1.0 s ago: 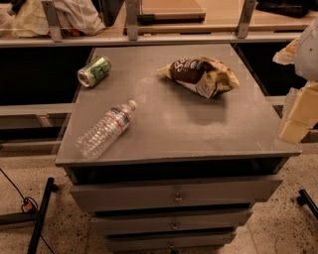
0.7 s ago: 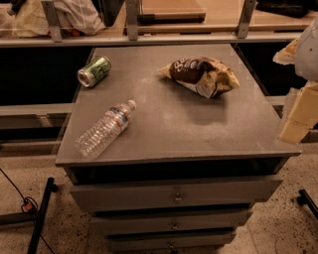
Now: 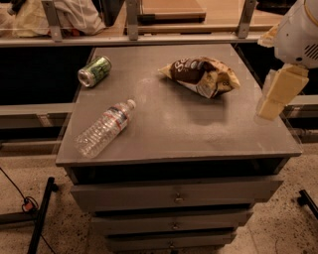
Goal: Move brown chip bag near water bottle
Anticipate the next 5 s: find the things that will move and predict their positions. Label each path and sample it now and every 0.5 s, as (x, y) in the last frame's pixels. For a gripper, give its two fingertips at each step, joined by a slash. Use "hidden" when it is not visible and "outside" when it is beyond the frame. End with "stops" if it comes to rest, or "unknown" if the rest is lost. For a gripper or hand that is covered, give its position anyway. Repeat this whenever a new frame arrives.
brown chip bag: (201, 76) (201, 76) (201, 76) (201, 76) (201, 76) (201, 78) (198, 81) (192, 83) (188, 82) (188, 86) (190, 95)
robot gripper with yellow fingers: (262, 121)/(258, 42) (238, 94)/(242, 26) (211, 81)/(226, 24) (206, 88)/(216, 44) (205, 93)/(211, 67) (205, 93)/(207, 77) (205, 89)/(205, 74) (202, 90)/(202, 72) (200, 90)/(200, 71) (204, 94)/(203, 74) (208, 103)/(205, 82)

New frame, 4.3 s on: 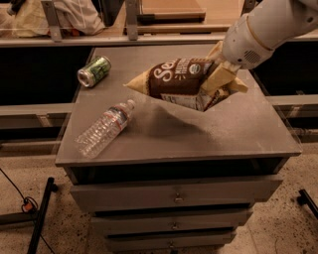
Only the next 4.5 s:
brown chip bag: (188, 83) (190, 92) (192, 101) (191, 109) (186, 115) (181, 119) (177, 121) (171, 129) (168, 134) (168, 136)
robot gripper with yellow fingers: (203, 91)/(202, 71) (207, 100)/(205, 79) (210, 109)/(207, 87) (211, 117)/(207, 94) (206, 124)/(201, 100) (201, 128)/(197, 105) (198, 130)/(193, 106) (190, 137)/(185, 107) (190, 149)/(183, 94) (191, 159)/(183, 79)

